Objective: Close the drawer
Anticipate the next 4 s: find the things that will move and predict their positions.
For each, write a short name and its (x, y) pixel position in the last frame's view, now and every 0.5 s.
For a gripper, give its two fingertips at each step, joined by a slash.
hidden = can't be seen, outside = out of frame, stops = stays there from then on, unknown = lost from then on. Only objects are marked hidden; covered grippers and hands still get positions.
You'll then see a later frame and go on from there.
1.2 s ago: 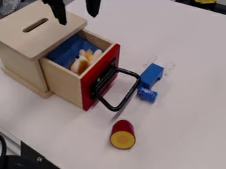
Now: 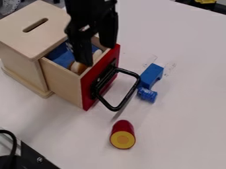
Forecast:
red-fronted wooden drawer: (82, 70) (82, 70) (82, 70) (82, 70) (80, 69) (75, 66) (55, 55) (44, 49) (44, 49)
black robot gripper: (88, 66)/(111, 48) (99, 77)/(119, 61) (109, 89)/(126, 73) (105, 88)/(121, 73) (100, 87)/(116, 71) (94, 85)/(111, 69) (73, 76)/(89, 61) (62, 72)/(78, 57) (61, 72)/(78, 57)

